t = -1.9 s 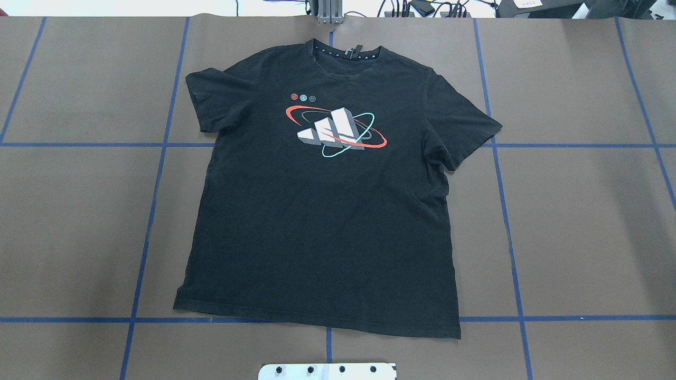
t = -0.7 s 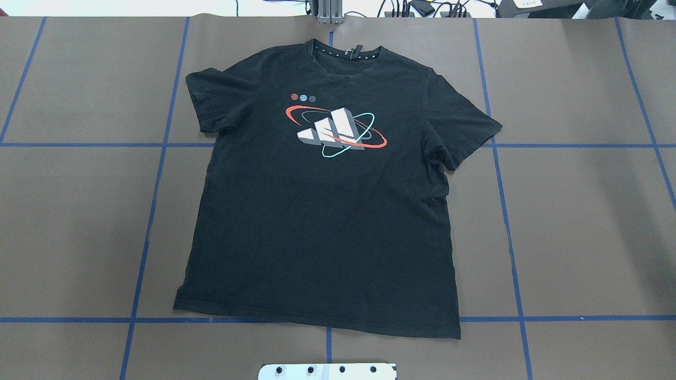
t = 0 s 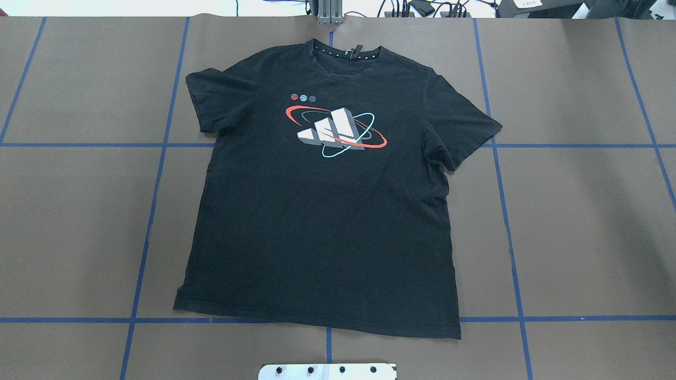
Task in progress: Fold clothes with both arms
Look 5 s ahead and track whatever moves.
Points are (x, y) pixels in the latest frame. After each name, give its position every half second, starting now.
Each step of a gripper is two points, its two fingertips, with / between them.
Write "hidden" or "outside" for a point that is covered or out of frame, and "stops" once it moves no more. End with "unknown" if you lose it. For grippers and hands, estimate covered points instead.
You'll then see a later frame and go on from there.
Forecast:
robot's left gripper: outside (7, 61)/(41, 74) (16, 51)/(52, 60) (18, 43)/(56, 51) (19, 40)/(57, 48) (19, 40)/(57, 47) stops
robot's right gripper: outside (612, 97)/(644, 87) (547, 87)/(578, 75) (501, 88)/(531, 75) (478, 108)/(506, 97) (479, 118)/(505, 109) (481, 122)/(503, 114) (480, 126)/(502, 119) (482, 129)/(503, 122) (485, 129)/(499, 125) (488, 129)/(496, 126)

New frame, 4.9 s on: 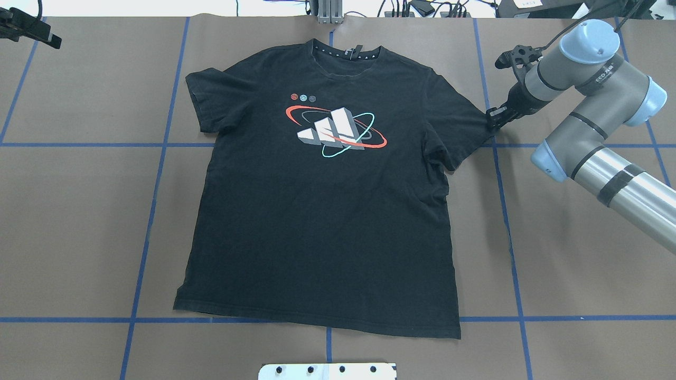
robot's left gripper: (21, 36)/(59, 43) (22, 34)/(60, 41) (22, 34)/(60, 41) (22, 33)/(60, 40) (21, 31)/(59, 38) (21, 31)/(59, 38) (21, 30)/(59, 37) (20, 30)/(59, 37) (21, 31)/(59, 37) (63, 49)/(100, 50) (137, 71)/(169, 68)
robot's right gripper: (488, 129)/(496, 126) (489, 125)/(490, 125) (475, 106)/(475, 105) (428, 94)/(429, 94) (384, 92)/(385, 92) (375, 84)/(375, 84) (368, 84)/(368, 84) (365, 87)/(366, 86) (351, 83)/(375, 79) (346, 58)/(383, 59) (349, 45)/(388, 48)

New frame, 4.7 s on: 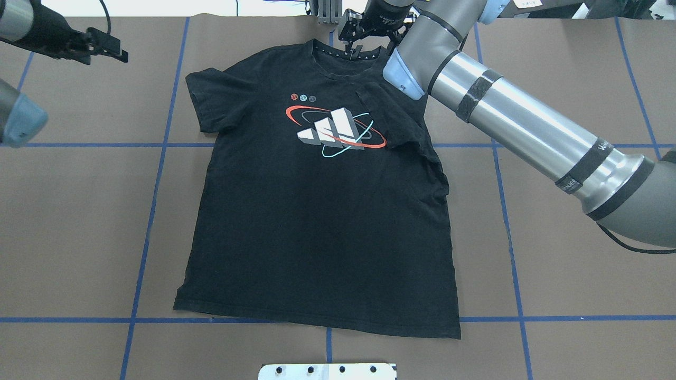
robot's left gripper: (94, 61)/(129, 60) (150, 69)/(182, 66) (161, 64)/(191, 62) (173, 68)/(200, 66) (177, 72)/(201, 71) (179, 76)/(201, 75) (181, 78)/(201, 77) (182, 79)/(201, 78) (185, 80)/(200, 79) (190, 80)/(198, 79) (197, 75)/(198, 75)
robot's right gripper: (349, 51)/(387, 54) (349, 44)/(388, 47) (349, 44)/(388, 47) (350, 45)/(389, 48) (351, 46)/(390, 48) (351, 46)/(390, 49) (350, 48)/(389, 50) (350, 48)/(389, 50) (350, 48)/(389, 50) (351, 48)/(390, 50) (358, 39)/(397, 42)

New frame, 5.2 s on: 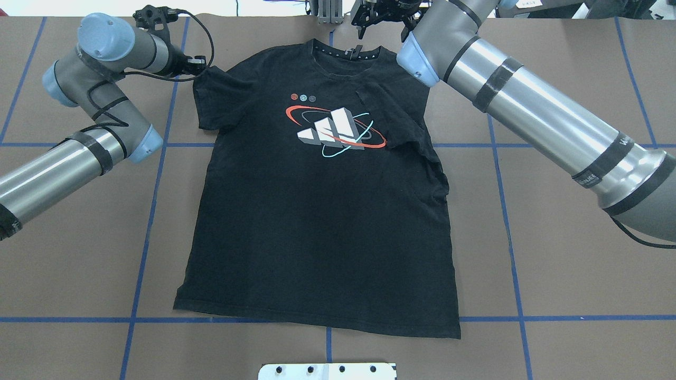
robot's left gripper: (206, 67)/(207, 67) (225, 59)/(226, 58) (265, 80)/(266, 80) (284, 91)/(285, 91) (291, 80)/(292, 80) (304, 78)/(305, 78) (310, 86)/(311, 85) (297, 84)/(322, 73) (281, 91)/(311, 76) (221, 107)/(251, 91) (182, 126)/(213, 109)
robot's right gripper: (377, 36)/(416, 39) (438, 48)/(475, 51) (471, 57)/(507, 59) (477, 57)/(513, 59) (481, 54)/(518, 56) (482, 54)/(519, 56) (482, 55)/(519, 57) (481, 54)/(517, 57) (480, 61)/(516, 64) (494, 91)/(528, 95) (495, 160)/(531, 164)

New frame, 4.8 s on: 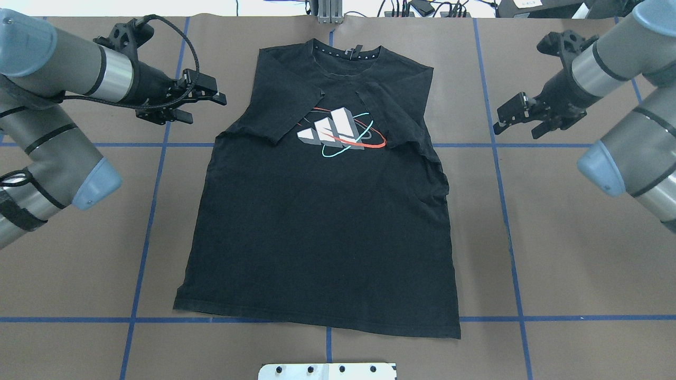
robot's left gripper: (194, 119)/(225, 102) (169, 134)/(200, 119) stops
robot's right gripper: (496, 132)/(531, 136) (482, 203)/(520, 207) (445, 272)/(484, 273) (444, 311)/(484, 310) (445, 331)/(483, 329) (442, 339)/(474, 338) (440, 339)/(468, 338) (443, 339)/(468, 337) (446, 338)/(468, 337) stops

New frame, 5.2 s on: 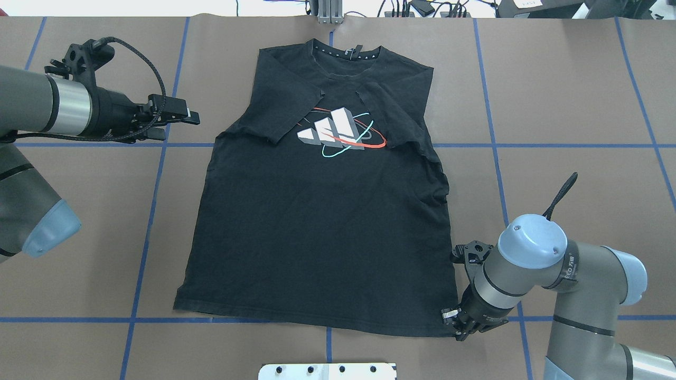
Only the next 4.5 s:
robot's left gripper: (166, 134)/(198, 120) (166, 139)/(197, 125) (162, 194)/(194, 184) (157, 253)/(191, 247) (157, 287)/(192, 282) (167, 298)/(197, 293) (170, 303)/(200, 298) (171, 304)/(200, 300) stops
robot's right gripper: (456, 337)/(460, 337) (458, 331)/(458, 331) (456, 320)/(457, 320) (455, 314)/(455, 314) (456, 306)/(456, 306) (461, 297)/(461, 297) (462, 295)/(462, 295) stops

